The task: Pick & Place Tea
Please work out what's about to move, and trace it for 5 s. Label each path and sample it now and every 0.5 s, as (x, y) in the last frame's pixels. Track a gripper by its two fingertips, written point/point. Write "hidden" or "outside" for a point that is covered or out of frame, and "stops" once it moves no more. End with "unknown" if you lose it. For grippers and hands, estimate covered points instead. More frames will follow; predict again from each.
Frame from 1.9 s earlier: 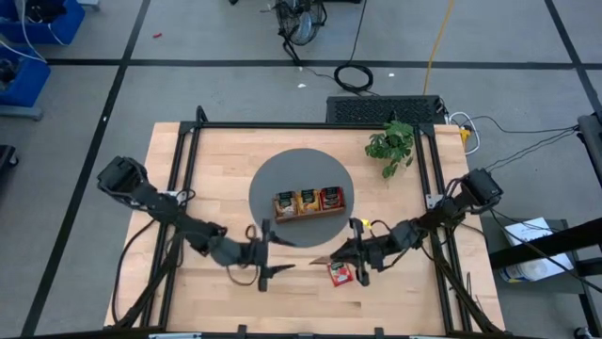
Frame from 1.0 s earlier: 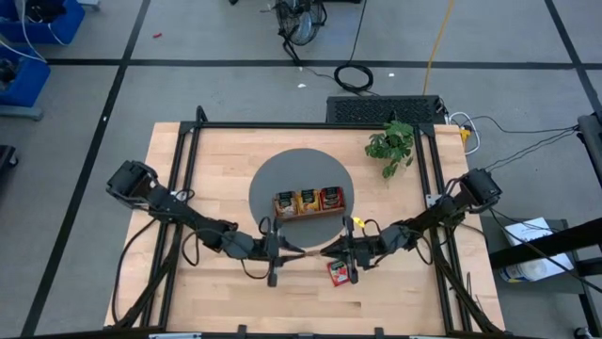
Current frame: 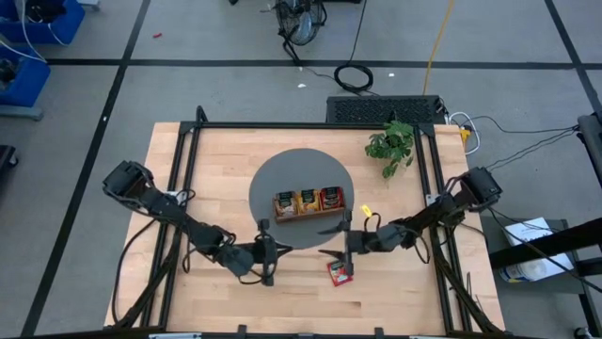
dark green tea packet: (299, 249) (301, 246) (300, 245) (299, 243) (296, 226) (292, 212) (289, 208) (285, 205) stops
robot's left gripper: (294, 250)/(294, 250) (294, 248)/(294, 248) (296, 243)/(296, 243) (295, 242)/(295, 244) (274, 252)/(275, 266) (275, 269)/(275, 271) (274, 272)/(274, 273) (274, 272)/(274, 274) (274, 272)/(275, 274) (277, 266)/(277, 268) (280, 265)/(280, 265)
robot's right gripper: (318, 249)/(318, 233) (304, 251)/(303, 237) (302, 247)/(302, 240) (299, 240)/(299, 240) (303, 216)/(303, 216) (288, 206)/(288, 206) (284, 200)/(284, 200) (284, 203)/(284, 203) (284, 209)/(284, 202) (285, 212)/(285, 202) (283, 214)/(283, 205)

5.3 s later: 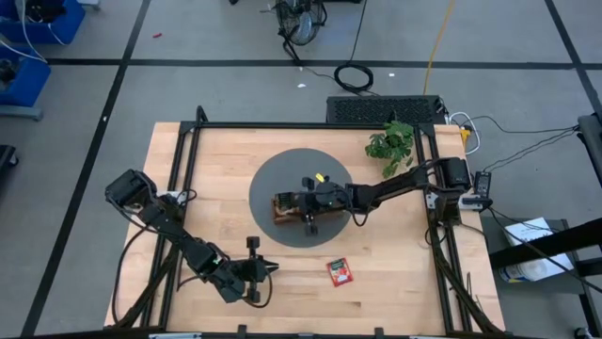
robot's left gripper: (280, 265)/(280, 267) (280, 265)/(280, 267) (284, 275)/(284, 277) (321, 281)/(321, 281) (323, 277)/(323, 277) (323, 266)/(324, 272) (324, 262)/(326, 276) (326, 252)/(331, 266) (328, 252)/(333, 266) (333, 261)/(337, 275) (332, 261)/(335, 276)
robot's right gripper: (285, 212)/(285, 206) (286, 208)/(286, 206) (308, 239)/(308, 239) (351, 281)/(351, 281) (356, 269)/(356, 269) (353, 277)/(353, 277) (348, 280)/(348, 280) (346, 277)/(346, 277) stops

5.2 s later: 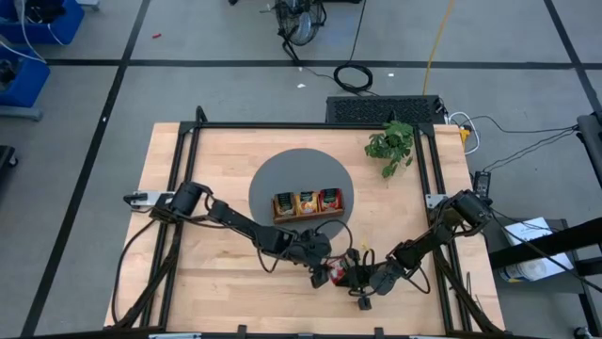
robot's left gripper: (330, 255)/(334, 270) (330, 265)/(333, 279) (332, 276)/(332, 277) (335, 276)/(335, 277) (332, 273)/(332, 277) (331, 273)/(332, 281) (334, 276)/(334, 276) (338, 276)/(338, 276) (337, 273)/(337, 273) (337, 273)/(337, 274) (341, 270)/(341, 270)
robot's right gripper: (345, 274)/(345, 274) (344, 271)/(344, 271) (344, 269)/(344, 269) (343, 270)/(343, 270) (345, 277)/(345, 277) (348, 274)/(348, 274) (351, 252)/(351, 250) (348, 252)/(349, 247) (352, 258)/(353, 254) (352, 258)/(352, 253) (368, 259)/(370, 255)

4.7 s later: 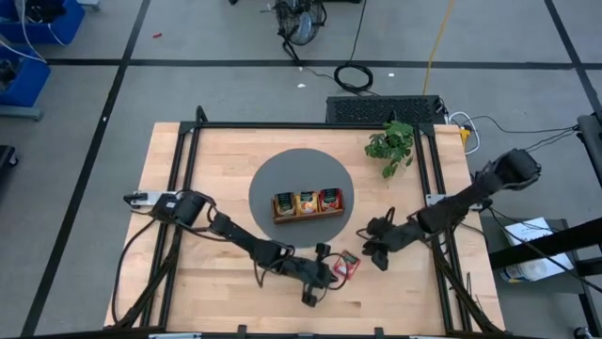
red tea packet: (346, 265) (347, 265) (348, 265) (348, 265) (349, 264) (344, 245) (339, 224) (331, 219) (330, 215) (328, 210) (329, 206)
robot's left gripper: (338, 278)/(337, 279) (340, 271)/(340, 272) (340, 273)/(340, 273) (340, 272)/(340, 272) (340, 272)/(339, 275) (320, 276)/(319, 280) (302, 268)/(301, 272) (298, 266)/(298, 271) (297, 265)/(297, 270) (297, 261)/(297, 266) (284, 241)/(285, 245)
robot's right gripper: (358, 256)/(358, 252) (367, 264)/(369, 260) (359, 261)/(361, 257) (359, 258)/(360, 256) (357, 258)/(357, 258) (354, 247)/(354, 247) (343, 204)/(343, 204) (335, 196)/(335, 196) (338, 194)/(338, 194) (337, 200)/(337, 200) (335, 202)/(336, 197)

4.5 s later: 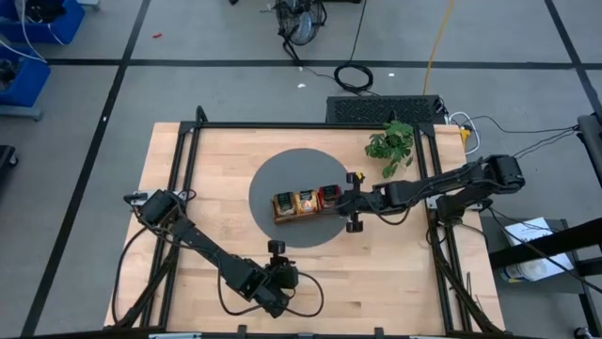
robot's left gripper: (297, 261)/(297, 266) (284, 241)/(285, 245) (253, 224)/(253, 225) (265, 219)/(266, 219) (268, 214)/(269, 215) (268, 211)/(268, 211) (267, 210)/(267, 211) (257, 213)/(258, 214) (261, 202)/(261, 202) (238, 199)/(238, 199) (225, 198)/(225, 198)
robot's right gripper: (337, 200)/(337, 200) (335, 202)/(336, 197) (354, 200)/(355, 197) (355, 197)/(355, 197) (343, 205)/(343, 205) (338, 213)/(338, 213) (338, 217)/(338, 217) (341, 217)/(341, 217) (366, 200)/(366, 200) (377, 199)/(377, 199) (380, 193)/(380, 193)

